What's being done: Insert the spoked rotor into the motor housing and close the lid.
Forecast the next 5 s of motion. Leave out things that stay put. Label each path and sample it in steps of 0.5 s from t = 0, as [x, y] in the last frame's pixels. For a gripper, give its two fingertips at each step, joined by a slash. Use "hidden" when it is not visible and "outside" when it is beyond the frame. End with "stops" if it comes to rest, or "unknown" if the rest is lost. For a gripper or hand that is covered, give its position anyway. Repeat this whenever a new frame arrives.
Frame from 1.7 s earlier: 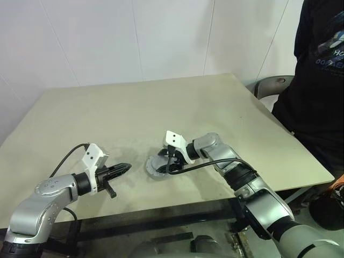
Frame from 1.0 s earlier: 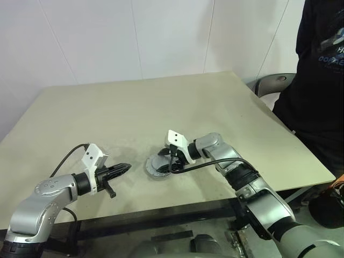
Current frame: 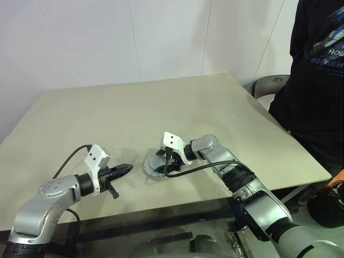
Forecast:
round grey motor lid: [158, 164] [160, 165] [161, 165] [161, 166] [162, 166] [163, 165] stops
round silver motor housing: [159, 168] [161, 168] [161, 168] [161, 168] [162, 169] [163, 169] stops
left gripper: [132, 165]/[133, 166] [131, 165]/[132, 166] [131, 164]/[132, 166] [131, 164]/[132, 166] [131, 164]/[132, 165] [131, 164]/[132, 165] [135, 162]/[136, 164] [144, 161]/[145, 163] [151, 164]/[152, 166] [156, 166]/[156, 167] [156, 164]/[156, 165]
right gripper: [155, 154]/[154, 171] [157, 154]/[156, 171] [157, 154]/[156, 172] [157, 154]/[157, 172] [158, 155]/[158, 172] [159, 155]/[160, 172] [160, 154]/[161, 171] [161, 154]/[162, 172] [163, 154]/[164, 173] [167, 155]/[168, 173] [175, 159]/[179, 166]

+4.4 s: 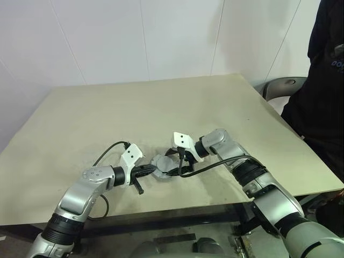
round grey motor lid: [166, 166] [166, 165] [166, 165] [164, 166] [162, 163] [160, 155] [159, 147] [156, 141] [147, 138] [141, 144] [138, 142]
round silver motor housing: [166, 169] [166, 168] [166, 168] [164, 169] [162, 167] [161, 159] [160, 151] [157, 145] [148, 142] [142, 147] [139, 145]
left gripper: [156, 166]/[156, 168] [156, 164]/[156, 165] [156, 162]/[156, 163] [155, 163]/[156, 164] [150, 163]/[152, 164] [142, 157]/[143, 161] [134, 152]/[134, 158] [130, 148]/[132, 159] [132, 142]/[136, 155] [131, 140]/[135, 156] [131, 140]/[134, 154]
right gripper: [165, 154]/[166, 174] [174, 158]/[177, 168] [179, 159]/[188, 163] [168, 157]/[177, 167] [171, 159]/[174, 165] [171, 151]/[174, 157] [170, 143]/[173, 149] [167, 137]/[171, 144] [160, 134]/[164, 140] [153, 139]/[157, 144] [151, 136]/[155, 143]

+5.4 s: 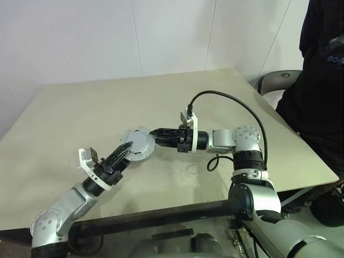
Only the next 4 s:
round grey motor lid: [138, 144] [117, 144] [96, 144] [86, 147] stops
round silver motor housing: [138, 147] [118, 147] [97, 148] [87, 150] stops
left gripper: [133, 142]/[134, 156] [113, 141]/[114, 154] [93, 141]/[95, 152] [81, 141]/[85, 152] [79, 144]/[100, 150] [91, 140]/[112, 148] [97, 133]/[115, 144] [99, 131]/[117, 142] [102, 131]/[119, 143]
right gripper: [149, 133]/[153, 142] [157, 136]/[159, 150] [165, 139]/[165, 158] [171, 142]/[169, 164] [176, 141]/[174, 161] [184, 133]/[178, 152] [185, 130]/[178, 147] stops

